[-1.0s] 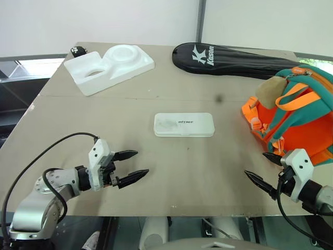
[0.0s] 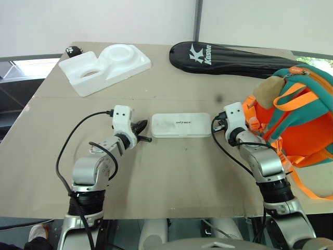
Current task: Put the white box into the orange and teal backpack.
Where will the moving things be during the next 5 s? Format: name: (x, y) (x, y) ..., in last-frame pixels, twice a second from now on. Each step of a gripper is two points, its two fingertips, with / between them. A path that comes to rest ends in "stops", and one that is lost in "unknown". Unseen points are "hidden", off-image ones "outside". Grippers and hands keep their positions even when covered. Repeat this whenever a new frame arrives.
white rectangular box: (183, 125) (181, 142) (180, 146) (180, 146) (174, 139) (178, 114) (184, 99) (158, 90) (120, 79) (142, 80) (174, 90)
orange and teal backpack: (298, 116) (298, 116) (298, 116) (298, 116) (298, 116) (298, 115) (296, 109) (272, 103) (225, 104) (227, 106) (234, 109)
beige plush zipper charm: (268, 92) (268, 92) (268, 92) (268, 92) (268, 92) (269, 90) (265, 80) (229, 77) (189, 105) (192, 112) (191, 119)
left gripper: (147, 121)/(143, 121) (149, 146)/(145, 145) (135, 156)/(129, 156) (161, 141)/(156, 143) (168, 139)/(163, 141) (172, 116)/(167, 119) (178, 102)/(173, 106) (155, 95)/(150, 98) (119, 90)/(114, 89) (138, 92)/(131, 85) (163, 105)/(158, 87)
right gripper: (213, 130)/(217, 119) (214, 147)/(214, 140) (224, 144)/(224, 139) (210, 142)/(209, 136) (214, 146)/(218, 138) (249, 144)/(265, 133) (265, 95)/(276, 93) (234, 84)/(242, 87) (206, 114)/(213, 113) (211, 122)/(217, 121) (212, 128)/(219, 126)

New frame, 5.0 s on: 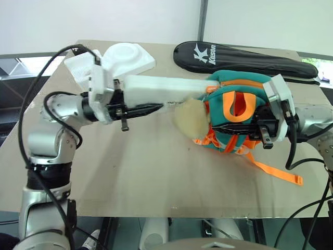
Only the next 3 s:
orange and teal backpack: (234, 109) (231, 109) (219, 106) (223, 105) (223, 99) (225, 96) (229, 103)
beige plush zipper charm: (191, 119) (186, 120) (196, 119) (190, 109) (168, 87) (163, 129) (155, 117)
left gripper: (163, 105)/(158, 87) (219, 102)/(214, 92) (185, 109)/(180, 98) (196, 105)/(187, 107) (173, 81)/(166, 85) (167, 127)/(162, 129) (167, 118)/(152, 112)
right gripper: (212, 128)/(219, 126) (207, 124)/(213, 123) (211, 119)/(217, 118) (213, 115)/(219, 113) (235, 89)/(240, 87) (244, 96)/(248, 93) (240, 110)/(245, 107)

